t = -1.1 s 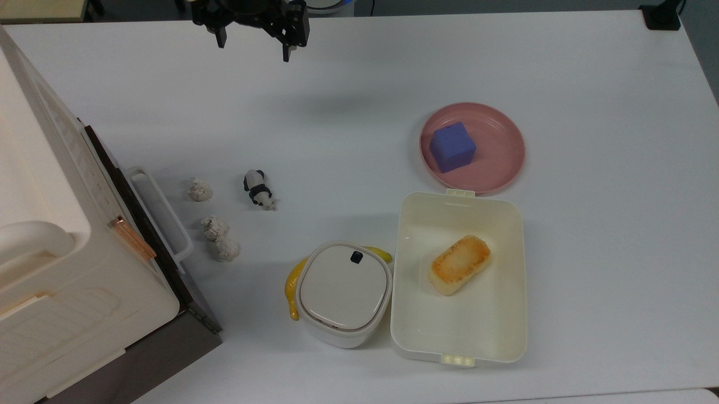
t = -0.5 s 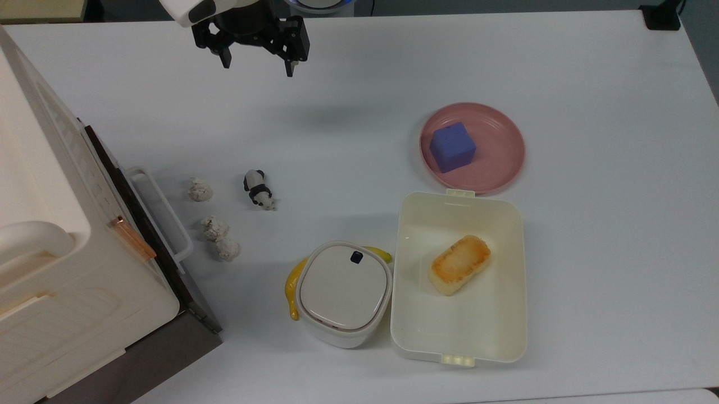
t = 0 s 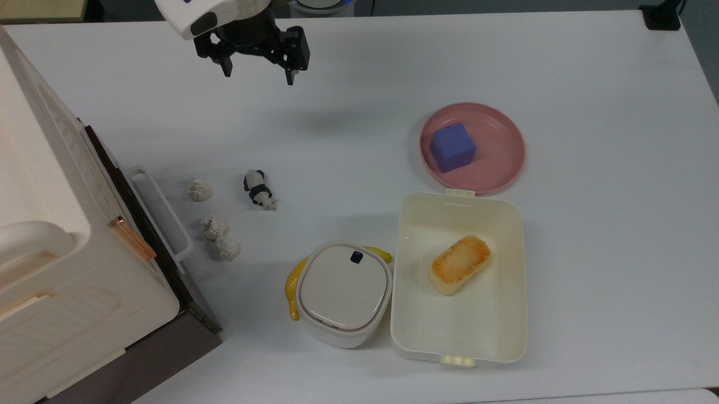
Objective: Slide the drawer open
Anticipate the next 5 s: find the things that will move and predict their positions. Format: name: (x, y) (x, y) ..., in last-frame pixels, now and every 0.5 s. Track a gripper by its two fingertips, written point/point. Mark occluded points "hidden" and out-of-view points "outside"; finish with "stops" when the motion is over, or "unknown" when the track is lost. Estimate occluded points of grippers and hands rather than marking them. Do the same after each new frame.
gripper: (231, 74)/(288, 81) (226, 87)/(284, 93) (171, 126)/(228, 123) (132, 162)/(185, 161) (123, 170)/(173, 170) (134, 176)/(162, 176) (162, 187)/(187, 185) (158, 185)/(187, 184) (152, 184)/(181, 183) (141, 185)/(170, 184) (128, 185)/(157, 183)

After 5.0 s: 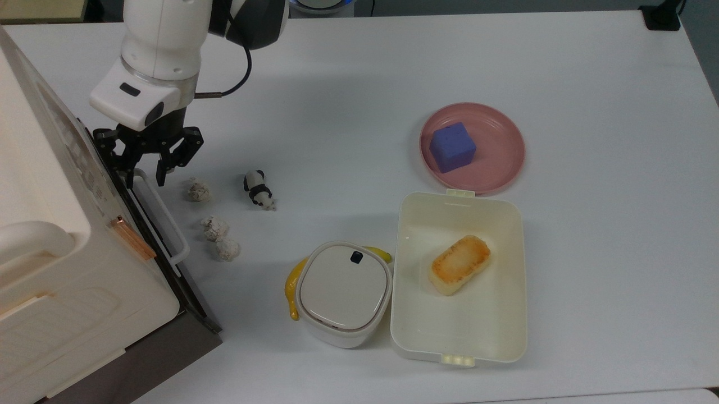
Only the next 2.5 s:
wooden drawer with white handle: (81, 245) (86, 243) (114, 232) (158, 215) (182, 206) (187, 204)
gripper: (129, 185)/(158, 184) (145, 193)/(167, 191) (177, 189)/(192, 187) (227, 169)/(240, 165) (250, 148)/(300, 143) (256, 123)/(312, 133)

